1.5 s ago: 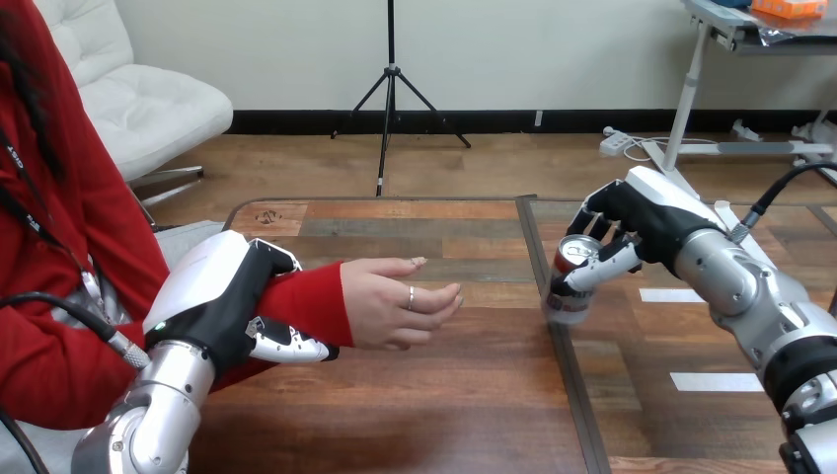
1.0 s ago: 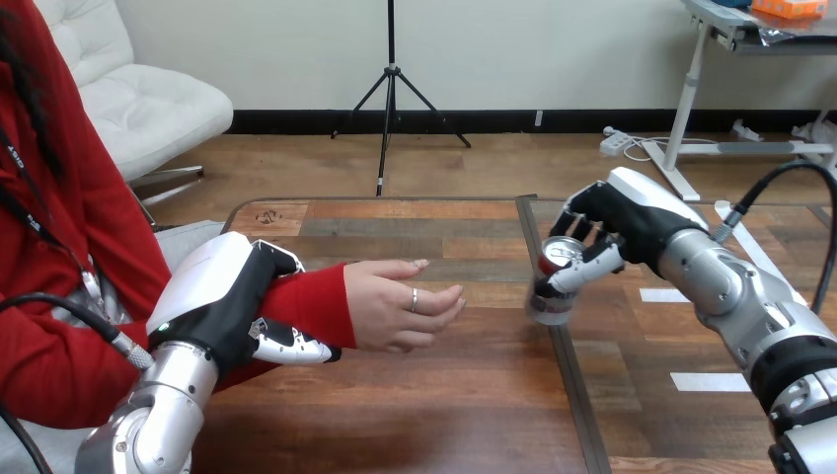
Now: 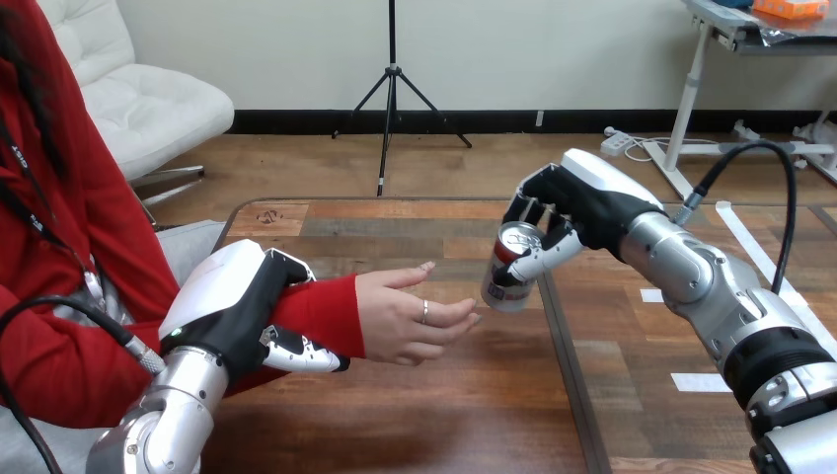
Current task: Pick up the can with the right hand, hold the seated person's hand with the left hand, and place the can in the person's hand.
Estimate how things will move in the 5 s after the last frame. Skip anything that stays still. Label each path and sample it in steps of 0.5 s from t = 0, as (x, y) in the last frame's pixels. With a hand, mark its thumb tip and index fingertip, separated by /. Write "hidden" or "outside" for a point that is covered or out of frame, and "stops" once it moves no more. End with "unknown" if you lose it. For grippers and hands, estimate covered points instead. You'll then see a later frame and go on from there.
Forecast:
red and silver drink can: (511, 266) (502, 252) (493, 239) (484, 225) (471, 200) (456, 178) (450, 175) (437, 179) (429, 181) (427, 185) (427, 190)
left robot hand: (347, 364)/(313, 287) (349, 364)/(314, 288) (351, 365)/(316, 289) (353, 365)/(318, 291) (358, 358)/(321, 284) (368, 341)/(327, 268) (375, 323)/(331, 250) (378, 309)/(334, 237) (378, 301)/(333, 229) stops
right robot hand: (496, 276)/(505, 227) (487, 264)/(495, 212) (478, 252)/(485, 198) (469, 240)/(475, 183) (456, 216)/(461, 158) (441, 196)/(445, 135) (434, 194)/(438, 132) (423, 198)/(423, 136) (416, 201)/(415, 138) (415, 205)/(413, 142) (414, 209)/(413, 147)
person's hand: (433, 266)/(475, 302) (430, 263)/(475, 300) (427, 260)/(475, 298) (424, 257)/(475, 296) (420, 244)/(475, 284) (408, 206)/(476, 243) (400, 179)/(475, 216) (398, 173)/(472, 215) (398, 172)/(462, 214) (398, 178)/(456, 217) (399, 183)/(456, 222)

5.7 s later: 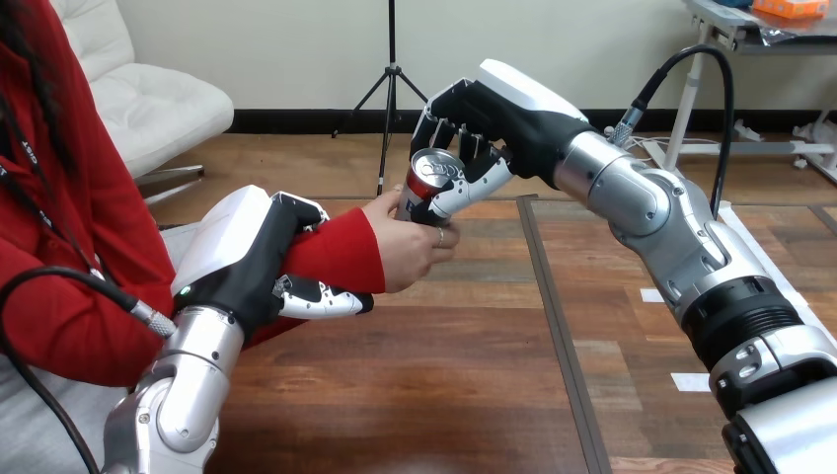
red and silver drink can: (428, 195) (428, 195) (434, 191) (454, 179) (465, 183) (475, 188) (484, 194) (489, 213) (488, 249) (420, 310) (335, 291)
left robot hand: (371, 302)/(327, 228) (371, 304)/(329, 223) (388, 289)/(340, 204) (421, 278)/(360, 192) (429, 280)/(367, 189) (436, 281)/(375, 187) (442, 284)/(381, 185) (437, 293)/(385, 207) (429, 310)/(362, 183) (433, 308)/(369, 210) (442, 293)/(383, 225)
right robot hand: (413, 213)/(412, 153) (406, 209)/(412, 153) (391, 189)/(410, 151) (380, 162)/(401, 149) (392, 159)/(408, 149) (403, 156)/(414, 148) (417, 155)/(415, 155) (450, 160)/(437, 158) (479, 166)/(454, 165) (502, 170)/(455, 165) (517, 161)/(451, 156)
person's hand: (399, 189)/(455, 228) (397, 191)/(460, 222) (398, 193)/(474, 217) (416, 187)/(499, 201) (428, 191)/(508, 207) (441, 195)/(517, 212) (452, 198)/(523, 221) (459, 208)/(522, 237) (458, 245)/(515, 282) (399, 282)/(433, 335) (310, 282)/(347, 322)

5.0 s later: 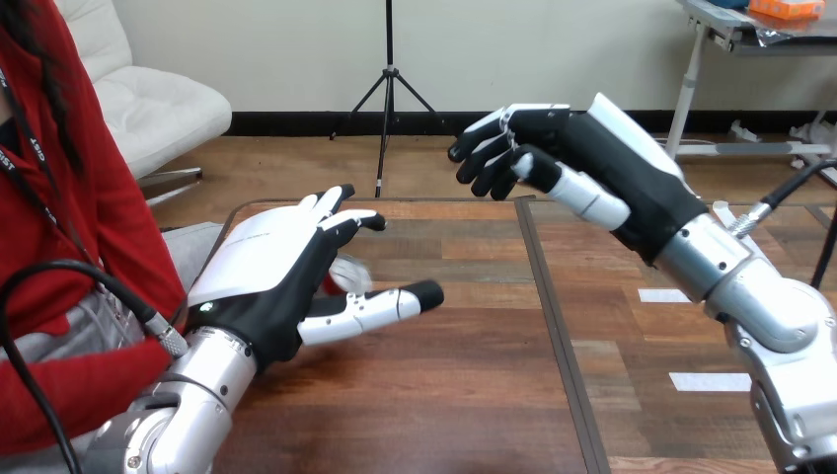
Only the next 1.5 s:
left robot hand: (442, 293)/(383, 225) (443, 236)/(402, 160) (364, 215)/(367, 139) (301, 199)/(340, 122)
right robot hand: (517, 161)/(451, 156) (573, 156)/(460, 126) (635, 215)/(512, 152) (684, 262)/(553, 173)
person's hand: (310, 282)/(347, 322) (235, 254)/(268, 291) outside outside

